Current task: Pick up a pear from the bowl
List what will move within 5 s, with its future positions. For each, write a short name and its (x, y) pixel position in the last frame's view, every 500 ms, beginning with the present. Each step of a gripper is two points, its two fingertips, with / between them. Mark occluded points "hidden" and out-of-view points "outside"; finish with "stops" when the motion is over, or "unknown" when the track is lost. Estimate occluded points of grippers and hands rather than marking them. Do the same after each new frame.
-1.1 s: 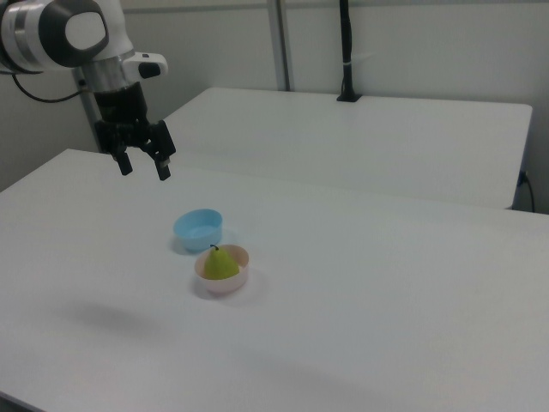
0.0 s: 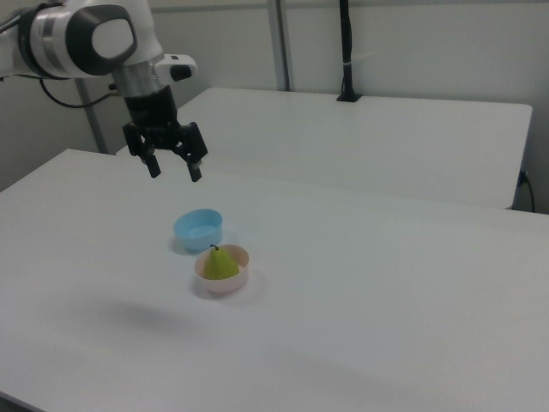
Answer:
green pear: (221, 266) (221, 266) (221, 266) (221, 263) (222, 257) (222, 250) (238, 232) (257, 211) (305, 253) (316, 279) (317, 283)
gripper: (196, 180)/(159, 177) (225, 206)/(186, 204) (239, 244)/(201, 242) (241, 265)/(208, 264) (240, 267)/(211, 267) (239, 257)/(210, 257) (225, 217)/(195, 217) (270, 213)/(239, 213) (326, 253)/(294, 251) (332, 285)/(301, 281) (333, 260)/(294, 257)

